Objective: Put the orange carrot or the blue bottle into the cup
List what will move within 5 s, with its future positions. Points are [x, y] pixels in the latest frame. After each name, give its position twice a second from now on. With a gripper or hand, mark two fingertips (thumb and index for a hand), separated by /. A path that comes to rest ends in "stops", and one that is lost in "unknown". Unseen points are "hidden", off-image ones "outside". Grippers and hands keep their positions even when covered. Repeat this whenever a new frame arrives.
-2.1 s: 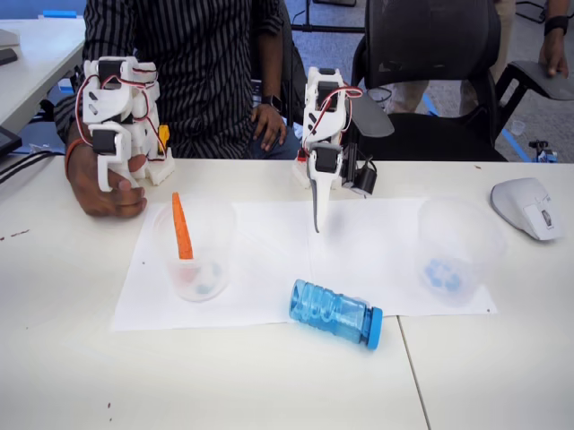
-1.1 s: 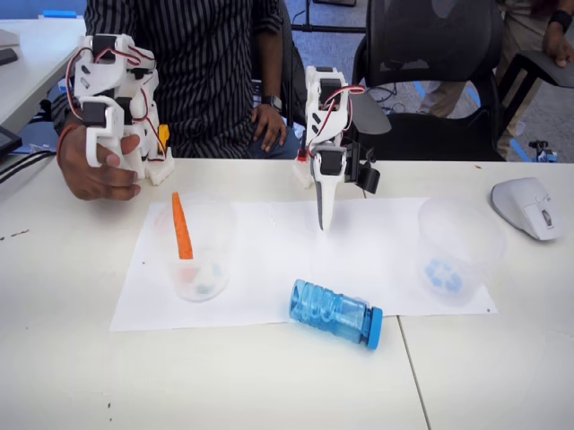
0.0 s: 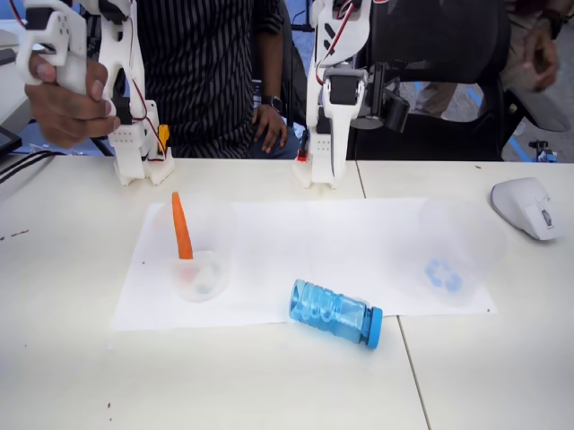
black mesh office chair: [442, 89] [441, 90] [446, 92] [460, 95] stops
robot gripper: [337, 182]/[335, 177] [301, 195]/[309, 193] [299, 224]/[309, 212] [309, 256]/[318, 234] [309, 282]/[318, 254] [307, 295]/[317, 266] [305, 306]/[317, 275] [305, 312]/[317, 279] [304, 319]/[316, 282] [302, 333]/[315, 292] [302, 335]/[315, 293]
hand on the left: [97, 95]/[49, 73] [60, 112]/[9, 90] [67, 131]/[2, 125] [71, 162]/[4, 173] [72, 179]/[5, 196] [74, 194]/[6, 216] [75, 209]/[7, 236] [78, 215]/[7, 247] [80, 217]/[6, 252] [85, 235]/[17, 278] [82, 235]/[28, 267]
bystander's hand: [526, 64]/[536, 89] [375, 98]/[378, 122] [364, 116]/[375, 142] [521, 110]/[533, 119] outside outside outside outside [503, 196]/[563, 222] outside outside

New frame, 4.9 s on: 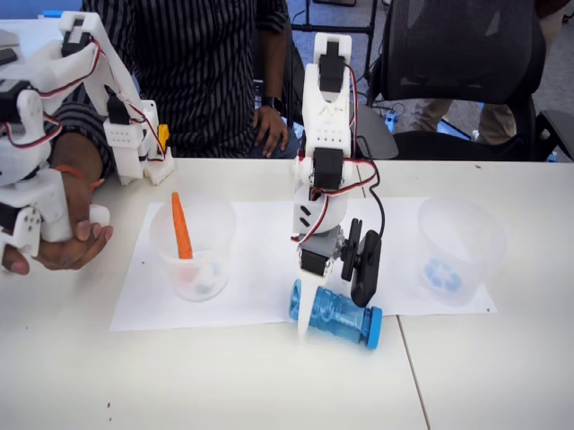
blue plastic bottle: [335, 314] [339, 303] [343, 296] [346, 288] [394, 217] [437, 163] [462, 176] [465, 182] [463, 186] [462, 190] [458, 194]
robot gripper: [301, 338]/[315, 293] [305, 324]/[314, 294] [308, 317]/[316, 286] [310, 310]/[317, 279] [362, 241]/[357, 217] [410, 190]/[395, 172] [449, 208]/[422, 188] [456, 215]/[427, 194] [456, 220]/[427, 199] [456, 225]/[426, 203] [451, 228]/[423, 206]
hand on the left: [82, 236]/[22, 270] [82, 234]/[49, 257] [78, 202]/[43, 216] [74, 170]/[38, 176] [113, 114]/[88, 100] [150, 73]/[137, 50] [180, 94]/[178, 101] [187, 104]/[190, 116] [189, 110]/[195, 123] [190, 116]/[199, 130] [187, 118]/[192, 134]

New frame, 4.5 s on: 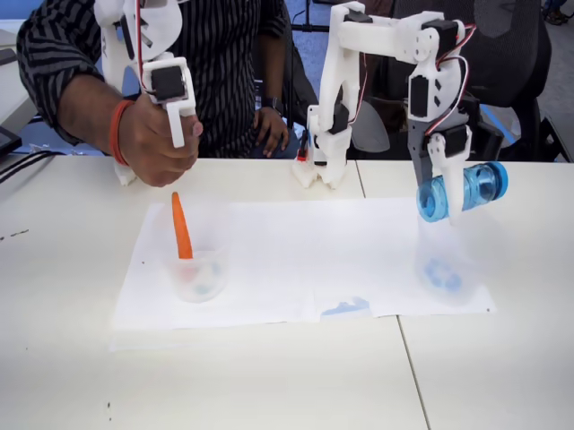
blue plastic bottle: [462, 190] [458, 194] [454, 197] [453, 199] [452, 204] [453, 224] [453, 244] [453, 238] stops
robot gripper: [456, 225]/[426, 203] [451, 228]/[423, 206] [447, 231]/[420, 209] [445, 233]/[418, 210] [443, 234]/[418, 211] [444, 235]/[417, 214] [445, 236]/[417, 218] [445, 236]/[417, 218] [464, 163]/[431, 166] [407, 88]/[387, 109] [376, 129]/[362, 143]
hand on the left: [190, 116]/[199, 130] [187, 118]/[192, 134] [183, 120]/[186, 139] [185, 120]/[189, 137] [188, 118]/[197, 132] [188, 118]/[197, 132] [188, 118]/[197, 133] [183, 87]/[191, 101] [173, 41]/[167, 4] [119, 20]/[102, 2] [119, 72]/[98, 48]

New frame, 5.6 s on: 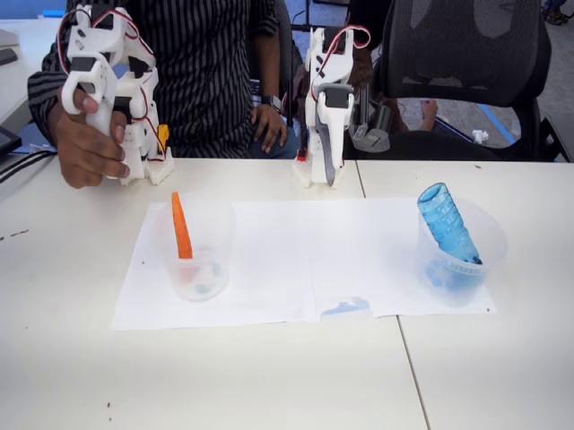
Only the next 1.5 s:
robot gripper: [335, 182]/[330, 185] [330, 219]/[326, 222] [329, 232]/[325, 233] [329, 233]/[325, 233]
hand on the left: [119, 138]/[93, 107] [128, 171]/[103, 153] [133, 182]/[109, 173] [135, 183]/[109, 175]
hand on the right: [252, 123]/[255, 139] [250, 123]/[252, 140] [146, 91]/[139, 96] [32, 55]/[15, 47]

